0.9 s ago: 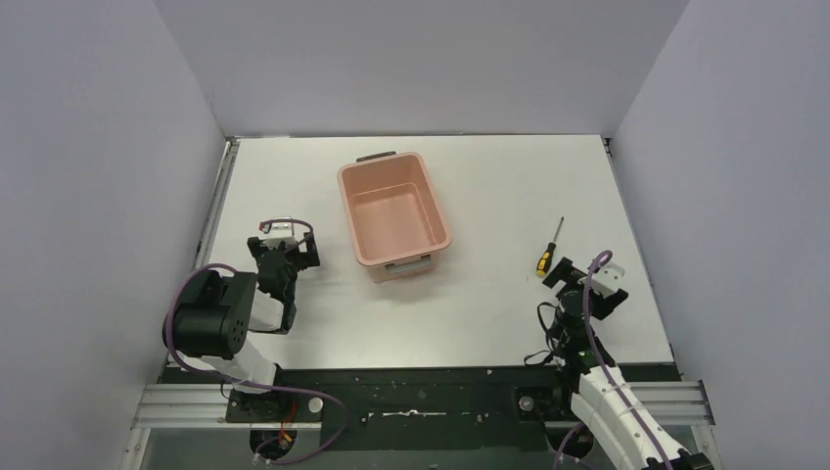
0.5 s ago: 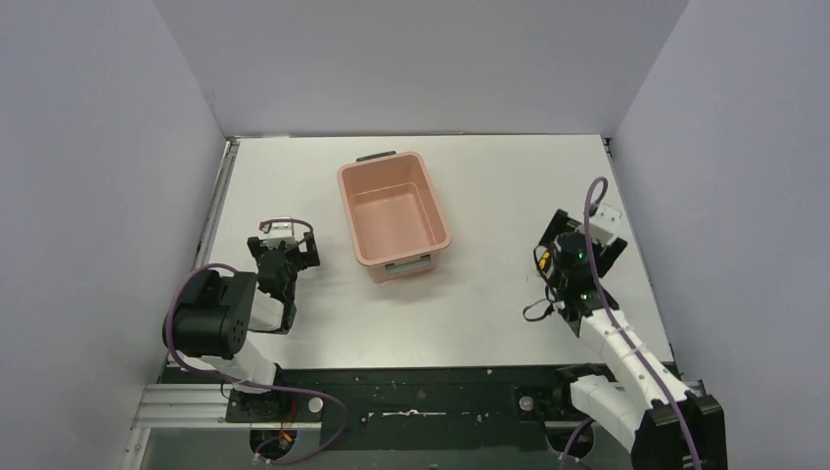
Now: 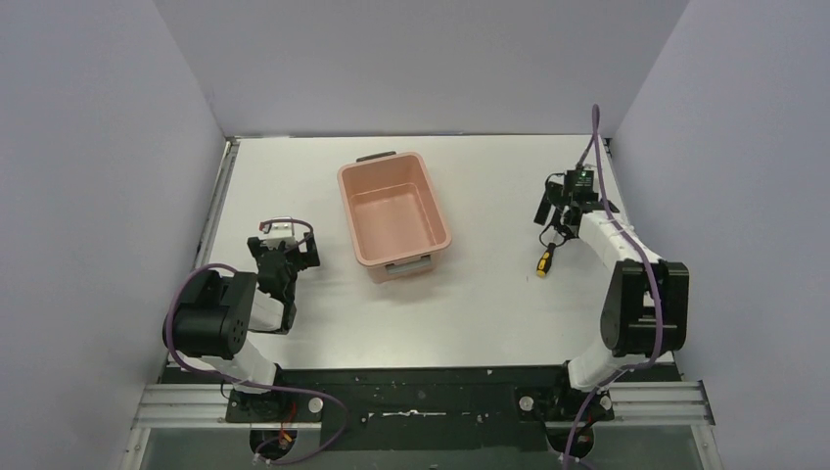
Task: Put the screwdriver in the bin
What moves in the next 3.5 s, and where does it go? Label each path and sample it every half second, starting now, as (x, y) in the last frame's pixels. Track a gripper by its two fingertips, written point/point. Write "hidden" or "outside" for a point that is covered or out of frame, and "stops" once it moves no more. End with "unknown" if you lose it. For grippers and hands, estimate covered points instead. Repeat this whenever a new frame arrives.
yellow and black screwdriver: (550, 248) (554, 235) (473, 203) (409, 211) (399, 230) stops
right gripper: (538, 221)/(575, 234) (548, 227)/(563, 232) (469, 201)/(478, 202) (406, 212)/(415, 212) (392, 238)/(420, 236) (390, 227)/(430, 219) (481, 218)/(538, 221) (529, 216)/(594, 225)

